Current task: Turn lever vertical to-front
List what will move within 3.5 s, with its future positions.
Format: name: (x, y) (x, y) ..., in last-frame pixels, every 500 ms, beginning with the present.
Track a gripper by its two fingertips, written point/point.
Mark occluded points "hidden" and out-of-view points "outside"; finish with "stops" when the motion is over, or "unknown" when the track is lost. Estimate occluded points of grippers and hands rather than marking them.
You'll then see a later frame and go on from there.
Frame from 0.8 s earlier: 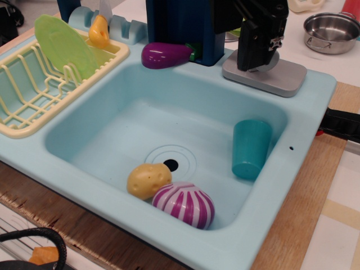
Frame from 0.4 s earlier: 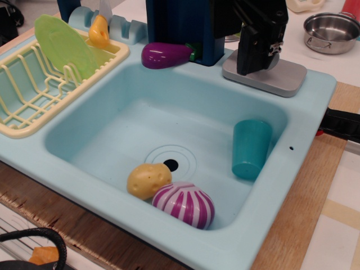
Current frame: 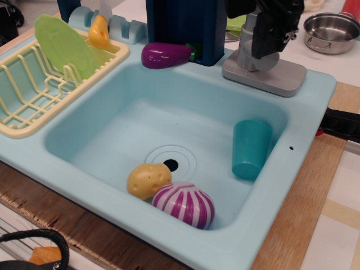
gray faucet lever: (267, 49) (267, 49) (266, 49) (264, 50) (261, 53) (258, 57) (257, 59) (256, 61)
black gripper: (258, 58)/(254, 55) (279, 61)/(275, 58) (288, 59)/(284, 55) (281, 57)/(277, 53) (256, 60)/(252, 57) (231, 69)/(227, 64) (225, 78)/(220, 71) (220, 86)/(214, 77)

